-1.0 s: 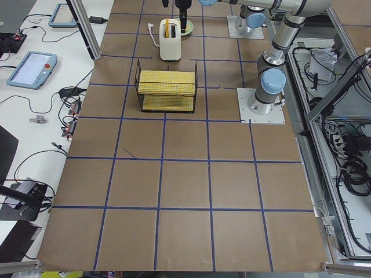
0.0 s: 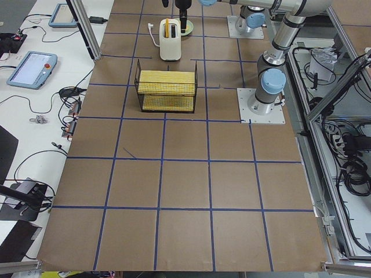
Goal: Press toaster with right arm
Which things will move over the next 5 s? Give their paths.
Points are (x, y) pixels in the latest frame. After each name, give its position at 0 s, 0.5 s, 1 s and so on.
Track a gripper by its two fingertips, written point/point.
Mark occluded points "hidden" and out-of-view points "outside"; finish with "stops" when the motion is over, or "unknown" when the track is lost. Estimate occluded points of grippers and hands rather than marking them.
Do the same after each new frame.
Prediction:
left gripper: outside outside outside outside outside (173, 8)/(174, 8) (172, 12)/(173, 12) (171, 17)/(173, 17) (170, 21)/(172, 21) (170, 24)/(172, 24) (170, 26)/(171, 26)

